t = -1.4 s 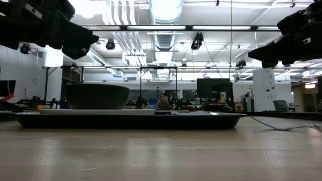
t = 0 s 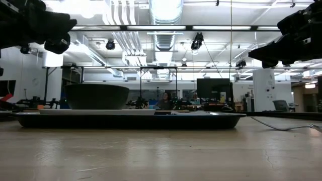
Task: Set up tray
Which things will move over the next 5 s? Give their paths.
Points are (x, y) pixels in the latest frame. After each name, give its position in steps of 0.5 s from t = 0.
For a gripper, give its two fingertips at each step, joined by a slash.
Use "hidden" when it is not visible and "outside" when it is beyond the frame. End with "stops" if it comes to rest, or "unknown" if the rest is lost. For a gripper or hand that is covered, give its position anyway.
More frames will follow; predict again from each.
robot's left gripper: (74, 24)/(71, 21) (72, 34)/(68, 31) (72, 39)/(68, 37) (72, 41)/(69, 40) stops
robot's right gripper: (251, 53)/(248, 55) (251, 53)/(248, 55) (251, 54)/(249, 55) (251, 53)/(248, 55) (251, 53)/(249, 55) (251, 53)/(248, 55) (250, 26)/(248, 29) outside outside outside outside

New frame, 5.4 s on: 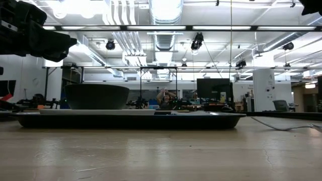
robot's right gripper: outside outside outside (251, 20)/(251, 25) (274, 25)/(272, 30) (297, 46)/(294, 50) outside/(314, 77) outside/(320, 99) outside outside outside

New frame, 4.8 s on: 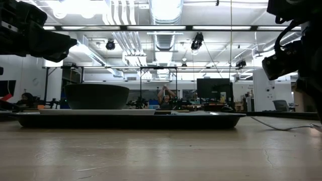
silver metal fork: (300, 126) (302, 127) (305, 127) (307, 127) (286, 96) (260, 78) (229, 91) (194, 103) (196, 106) (198, 109) (195, 114)
robot's right gripper: outside outside outside outside outside (255, 80)/(255, 81) (218, 91)/(218, 91) (186, 104)/(186, 105) (186, 104)/(186, 104) (193, 109)/(193, 109) (194, 121)/(194, 121)

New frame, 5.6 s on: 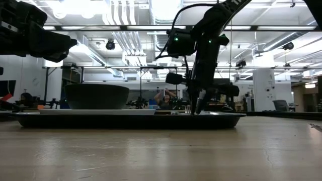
robot's right gripper: (195, 117)/(195, 117) (193, 123)/(198, 124) (188, 117)/(199, 118) (183, 95)/(191, 96) (182, 80)/(189, 82) (200, 71)/(208, 74) (234, 57)/(240, 64) outside outside outside outside

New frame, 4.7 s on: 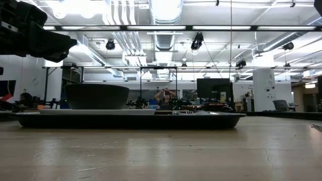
spoon with teal handle: (318, 128) (319, 128) (320, 127) (318, 119) (297, 94) (257, 79) (221, 91) (184, 102) (179, 106) (181, 109) (180, 113)
robot's right gripper: outside outside outside outside outside (233, 84)/(234, 85) (186, 95)/(188, 95) (173, 99)/(174, 100) (178, 108)/(180, 108) (180, 110)/(184, 111) (179, 109)/(185, 110)

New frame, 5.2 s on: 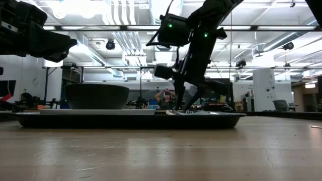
robot's right gripper: (178, 110)/(183, 112) (179, 122)/(183, 123) (174, 119)/(178, 119) (171, 114)/(174, 115) (171, 112)/(174, 113) (179, 115)/(183, 115) (178, 114)/(183, 115) (176, 114)/(183, 115) (175, 115)/(185, 117) (172, 101)/(180, 102) (156, 85)/(163, 86)

